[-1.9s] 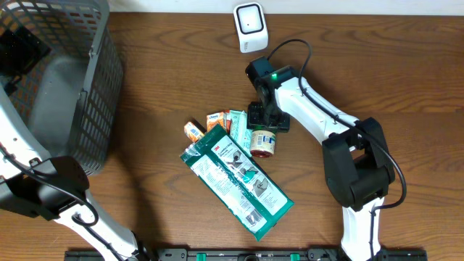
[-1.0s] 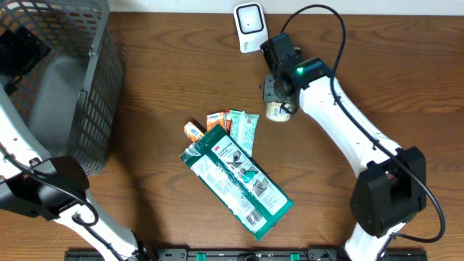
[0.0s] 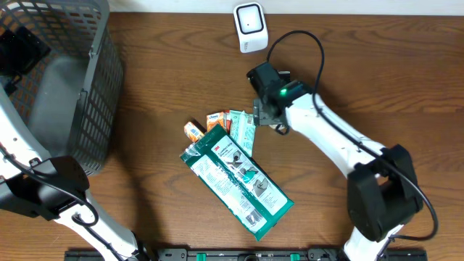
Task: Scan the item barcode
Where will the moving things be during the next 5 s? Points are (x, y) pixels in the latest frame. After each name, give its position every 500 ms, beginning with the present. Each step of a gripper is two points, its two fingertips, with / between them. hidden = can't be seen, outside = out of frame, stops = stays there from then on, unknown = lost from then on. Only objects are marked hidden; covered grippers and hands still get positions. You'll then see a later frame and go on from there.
small jar with green lid: (279, 114) (279, 114) (279, 114) (279, 114) (279, 114) (283, 114) (281, 115) (269, 117) (269, 117) (269, 117) (270, 111)
robot's right gripper: (264, 113)/(296, 112) (286, 95)/(325, 97) (277, 112)/(312, 112) (263, 117)/(298, 113) (262, 97)/(298, 95) (263, 110)/(296, 105) (266, 110)/(295, 106) (255, 107)/(287, 102) (250, 116)/(281, 111) (258, 121)/(283, 115) (263, 121)/(280, 116)

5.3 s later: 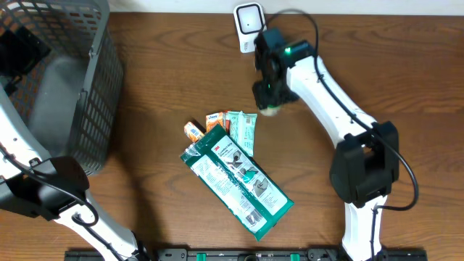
small jar with green lid: (271, 102) (264, 44) (260, 10) hidden (251, 8) (251, 8) (257, 12) (324, 70) (369, 105) (414, 140) (422, 146)
robot's right gripper: (261, 104)/(280, 99) (256, 49)/(279, 44) (245, 0)/outside outside (242, 4)/(261, 1) (242, 3)/(261, 1) (245, 11)/(264, 8) (318, 72)/(341, 70) (381, 110)/(399, 121) (416, 132)/(430, 152) (410, 127)/(429, 156)

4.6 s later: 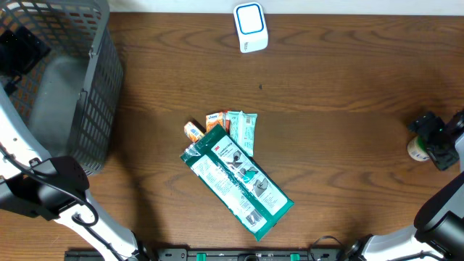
green 3M gloves package: (237, 182) (237, 182) (237, 182) (237, 182) (237, 182) (237, 182) (237, 182) (237, 182) (234, 186) (230, 190) (227, 192)
robot's right gripper: (413, 127)/(433, 155) (412, 124)/(431, 154) (378, 109)/(400, 131) (278, 136)/(300, 128) (246, 167)/(264, 146) (247, 177)/(261, 160) (245, 176)/(261, 163) (247, 175)/(260, 169) (242, 184)/(255, 179) (241, 185)/(250, 182) (245, 184)/(245, 184)

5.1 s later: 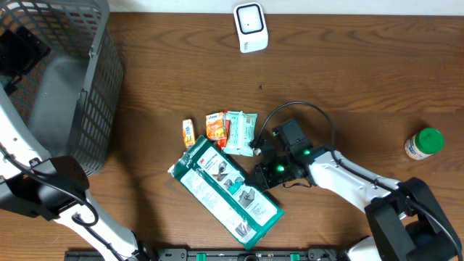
green 3M gloves package: (227, 192) (232, 186) (233, 184) (223, 195) (217, 199) (215, 199) (214, 202) (210, 208) (208, 213) (206, 218) (205, 221)
robot's right gripper: (246, 182)/(246, 182) (279, 146)/(279, 146) (256, 166)/(272, 162) (238, 189)/(248, 188) (235, 200)/(249, 198) (228, 176)/(245, 165) (221, 183)/(239, 173) (217, 201)/(228, 195) (220, 201)/(227, 198) (216, 214)/(224, 208) (219, 223)/(224, 219)

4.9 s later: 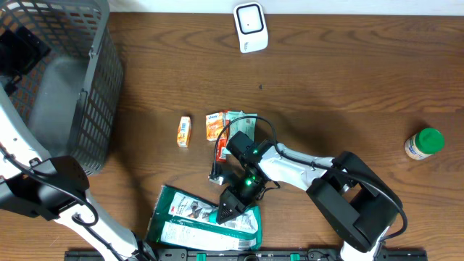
green 3M gloves package: (205, 221) (205, 221) (214, 171) (269, 128) (282, 139) (276, 149) (278, 149) (268, 144) (279, 139) (275, 145) (271, 152)
orange tissue pack: (216, 126) (216, 126) (216, 126) (216, 126) (216, 126) (216, 126) (216, 126) (208, 124) stops
red stick sachet: (224, 136) (224, 136) (224, 136) (224, 136) (224, 136) (224, 136) (224, 136) (215, 133) stops
light teal wipes packet: (240, 133) (240, 133) (240, 133) (240, 133) (240, 133) (240, 133) (240, 133) (233, 131) (229, 130) stops
robot's right gripper: (218, 223)/(224, 219) (221, 222)/(221, 222) (231, 176)/(231, 176) (283, 134)/(283, 134) (290, 146)/(290, 146) (285, 150)/(298, 161) (284, 152)/(298, 158) (282, 150)/(282, 150) (288, 137)/(288, 137) (290, 149)/(290, 149) (278, 155)/(298, 156)

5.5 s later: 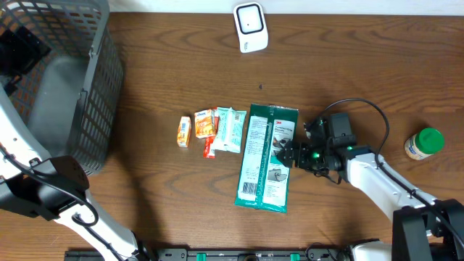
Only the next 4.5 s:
green 3M gloves package: (267, 158) (261, 157) (258, 157) (254, 155) (244, 150) (243, 149) (250, 150) (251, 155) (256, 150) (278, 152)
small narrow orange box: (184, 131) (184, 131) (184, 131) (183, 131) (176, 131) (174, 130) stops
orange tissue pack: (205, 123) (203, 123) (202, 123) (200, 121) (190, 116) (186, 114) stops
red stick sachet: (212, 133) (211, 132) (210, 132) (207, 130) (197, 126) (193, 124) stops
light teal wipes packet: (229, 130) (228, 129) (227, 129) (224, 127) (215, 122) (211, 121) stops
robot's right gripper: (277, 156)/(300, 162) (266, 156)/(278, 162) (268, 156)/(278, 162) (259, 157)/(271, 164) (251, 151)/(258, 154) (253, 152)/(253, 152) (262, 147)/(262, 147) (260, 156)/(260, 156) (271, 149)/(271, 149) (293, 157)/(293, 157)

